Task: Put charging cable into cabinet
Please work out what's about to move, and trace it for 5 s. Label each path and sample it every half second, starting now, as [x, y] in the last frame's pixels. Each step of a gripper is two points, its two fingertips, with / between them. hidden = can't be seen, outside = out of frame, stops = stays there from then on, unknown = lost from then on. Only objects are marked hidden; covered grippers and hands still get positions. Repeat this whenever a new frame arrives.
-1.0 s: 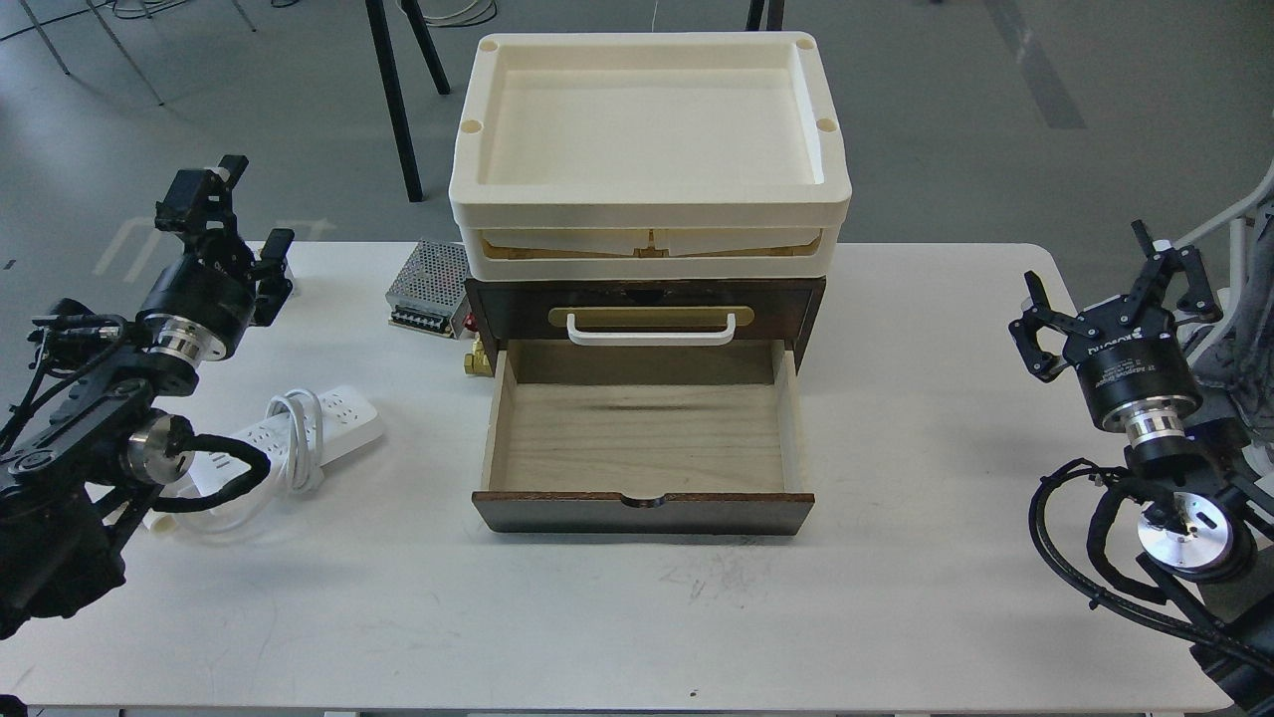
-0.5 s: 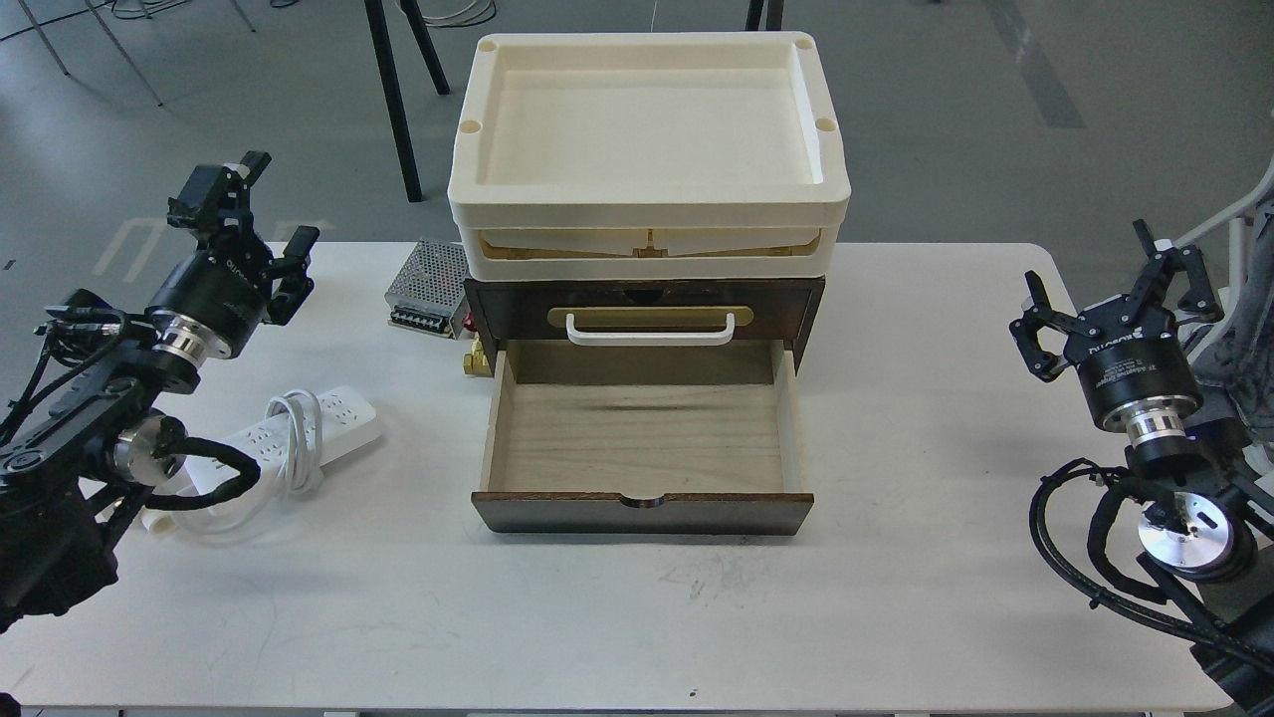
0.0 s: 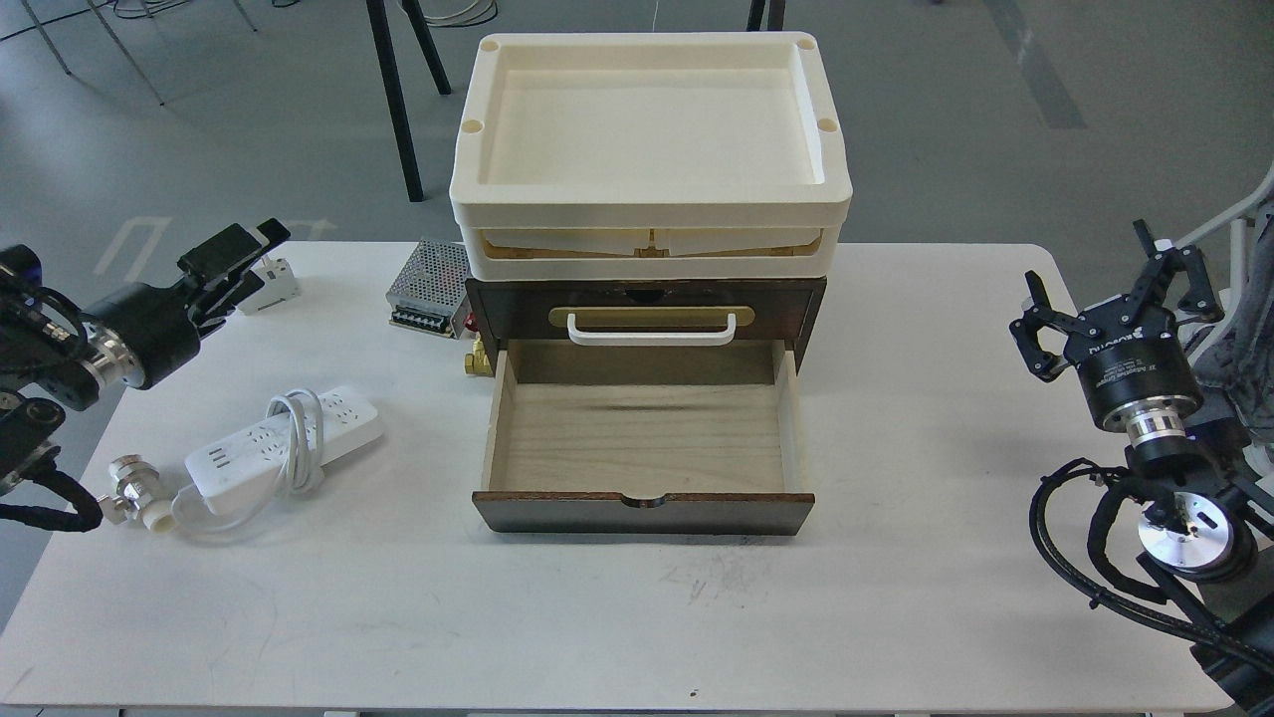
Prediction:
white power strip with coiled cable: [279, 452] [279, 452] [275, 452] [266, 456] [274, 453] [289, 447] [261, 375] [223, 289] [193, 203] [330, 89] [565, 213]
robot's left gripper: [288, 260]/[260, 304] [342, 369]/[284, 369] [347, 433]/[290, 421] [290, 397]/[228, 384] [299, 453]/[249, 440] [307, 452]/[304, 451] [278, 394]/[278, 394] [188, 322]/[188, 322] [161, 175]/[161, 175] [305, 77]/[305, 77] [550, 227]/[550, 227]

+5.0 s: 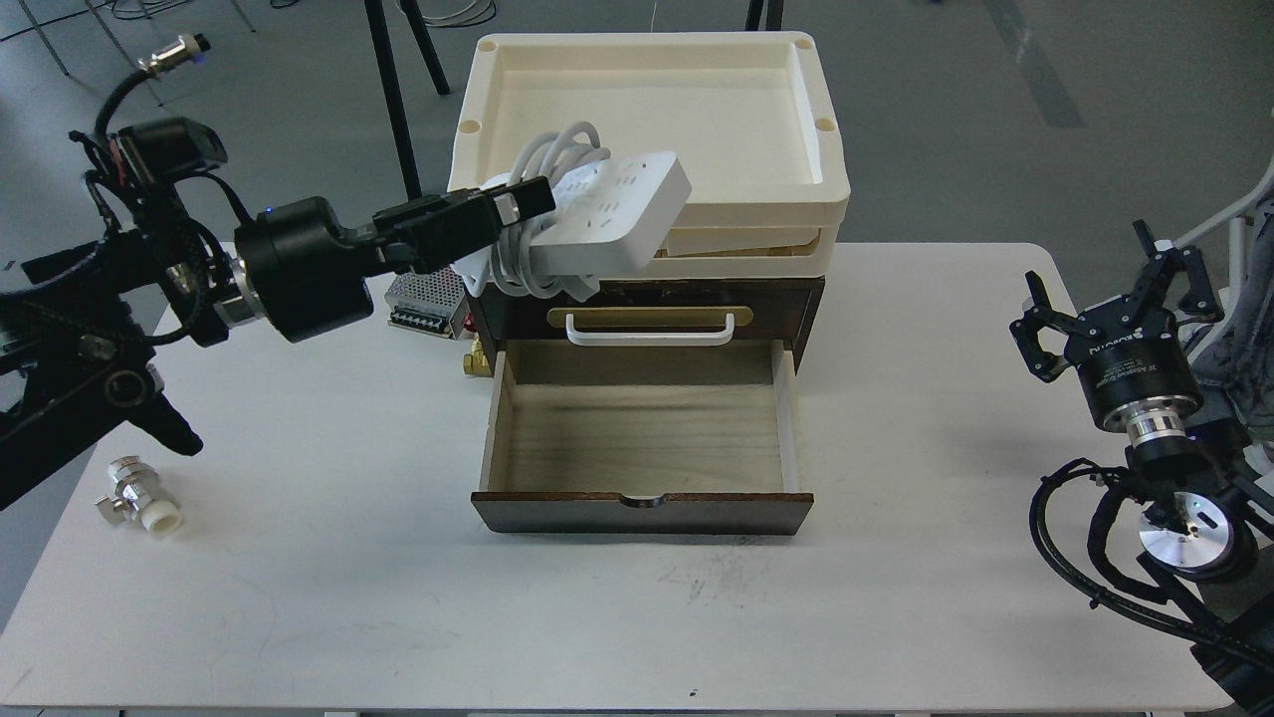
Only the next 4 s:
white power strip with coiled cable: [573, 217] [672, 384] [662, 401] [654, 419] [645, 427] [642, 438] [655, 438] stops
robot's left gripper: [555, 234]/[555, 234] [654, 384]/[654, 384] [648, 401]/[648, 401] [652, 429]/[649, 428] [649, 430]/[614, 419] [635, 372]/[598, 369] [547, 296]/[526, 309] [206, 187]/[263, 253] [202, 252]/[258, 310]

